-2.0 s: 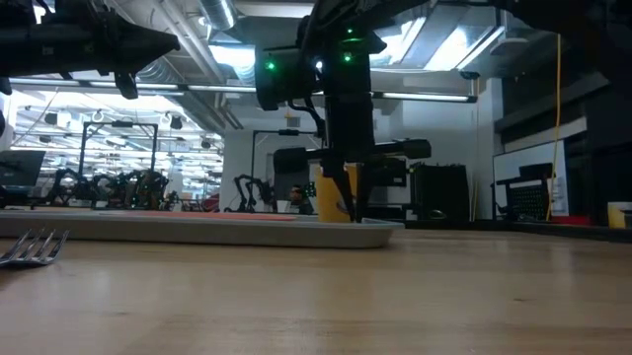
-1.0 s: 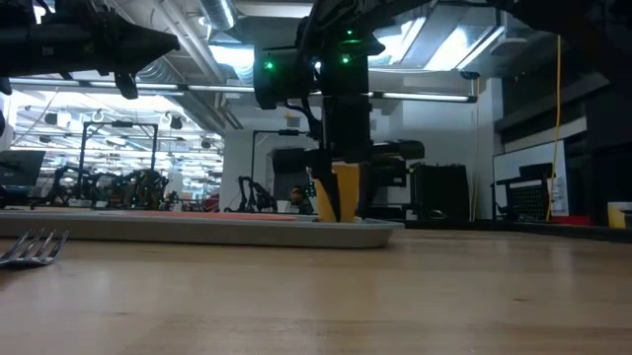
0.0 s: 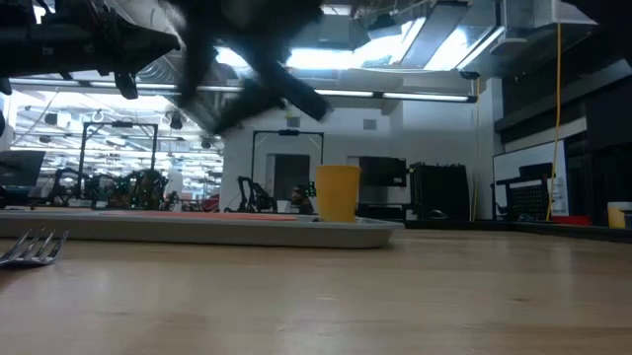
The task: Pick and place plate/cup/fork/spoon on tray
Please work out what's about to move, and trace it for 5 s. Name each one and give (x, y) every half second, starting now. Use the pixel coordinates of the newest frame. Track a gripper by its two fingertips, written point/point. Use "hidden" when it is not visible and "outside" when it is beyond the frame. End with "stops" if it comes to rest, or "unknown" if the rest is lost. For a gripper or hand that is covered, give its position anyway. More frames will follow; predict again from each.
fork with orange handle: (28, 251) (28, 251) (28, 251) (28, 251) (28, 251) (25, 266) (97, 288) (178, 298) (231, 301) (285, 304) (306, 306)
right gripper: (182, 106)/(214, 132) (141, 85)/(176, 105) (100, 63)/(139, 78) (59, 100)/(86, 111) (17, 177)/(25, 185) (0, 234)/(0, 242) (0, 254)/(28, 267) (31, 229)/(79, 246) (83, 184)/(131, 203) (134, 139)/(183, 161) (184, 135)/(230, 153)

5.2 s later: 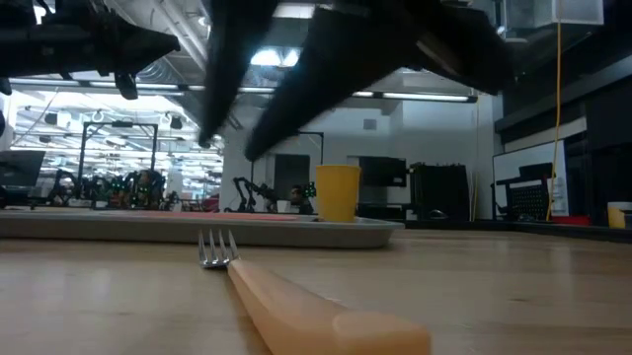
fork with orange handle: (306, 306) (306, 306) (306, 306) (336, 304) (322, 300) (315, 156) (317, 137) (320, 155) (323, 174) hidden hidden
right gripper: (203, 145)/(248, 160) (222, 195)/(290, 207) (209, 273)/(279, 263) (227, 302)/(270, 287) (220, 294)/(253, 282) (256, 158)/(283, 148) (277, 141)/(299, 134) (293, 159)/(309, 154) (308, 178)/(320, 174) (322, 194)/(333, 192) (335, 210)/(347, 209)

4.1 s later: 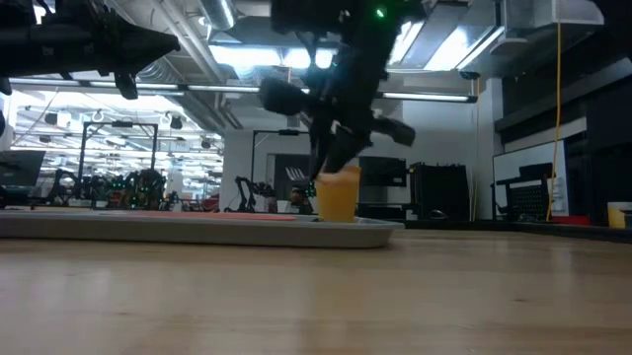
right gripper: (311, 181)/(322, 178) (324, 197)/(336, 195) (338, 213)/(349, 212) (349, 227)/(362, 227) (346, 227)/(364, 227) (344, 226)/(363, 227) (346, 226)/(366, 227) (347, 227)/(368, 228) (344, 226)/(364, 227) (339, 206)/(359, 207) (326, 172)/(344, 172)

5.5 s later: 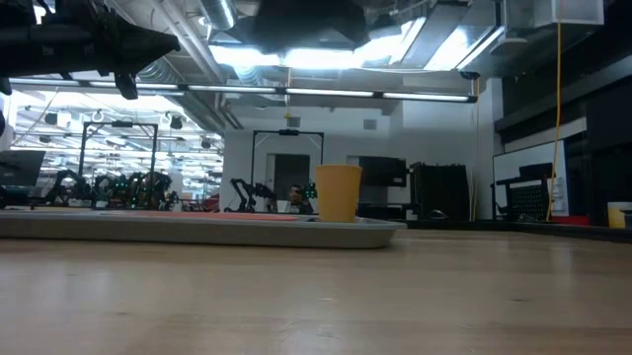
right gripper: (265, 53)/(276, 53) (222, 3)/(249, 3) (331, 58)/(350, 60) (452, 119)/(461, 124) (511, 131)/(519, 143) (513, 129)/(520, 140) (513, 107)/(519, 113) (492, 66)/(497, 73) (486, 63)/(488, 71) stops

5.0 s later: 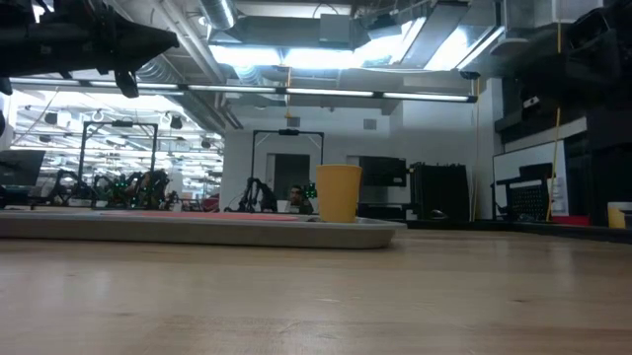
left gripper: (178, 44)/(176, 35) (181, 67)/(179, 58) (179, 110)/(177, 104) (179, 107)/(177, 102) (164, 92)/(164, 84) (154, 87)/(154, 79) stops

